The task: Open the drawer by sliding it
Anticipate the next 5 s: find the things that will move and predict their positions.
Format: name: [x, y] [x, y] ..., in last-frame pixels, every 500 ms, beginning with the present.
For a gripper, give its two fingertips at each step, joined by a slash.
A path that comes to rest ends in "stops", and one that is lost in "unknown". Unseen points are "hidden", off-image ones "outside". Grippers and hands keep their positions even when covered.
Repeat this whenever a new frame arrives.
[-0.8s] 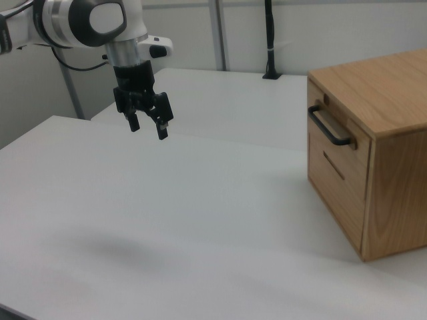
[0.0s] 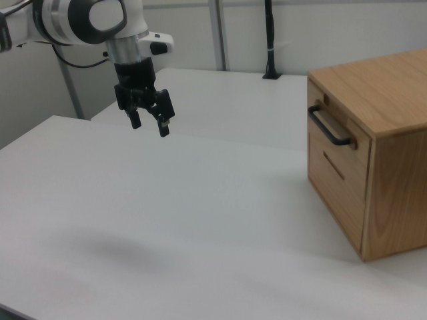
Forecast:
wooden drawer with black handle: [337, 136] [337, 136] [337, 136] [337, 136] [337, 136] [337, 136] [337, 136] [333, 138] [325, 140] [321, 142] [321, 142]
gripper: [164, 135]/[138, 128] [168, 139]/[140, 133] [216, 124]/[183, 129] [282, 107]/[255, 129] [308, 113]/[288, 134] [324, 113]/[305, 134] [325, 119]/[317, 128] [323, 120]/[318, 126] [294, 124]/[289, 130] [250, 107]/[249, 107] [239, 117]/[237, 120]

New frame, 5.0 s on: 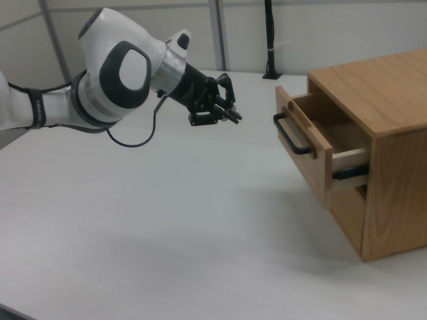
gripper: [239, 117]/[236, 119] [272, 121]/[264, 130] [291, 130]/[285, 137] [291, 130]/[285, 136] [290, 131]/[286, 135] [289, 130]/[285, 134] [274, 134]/[274, 135] [218, 136]/[216, 137] [170, 140]/[164, 140] [162, 146]/[140, 141] [154, 146]/[129, 139]

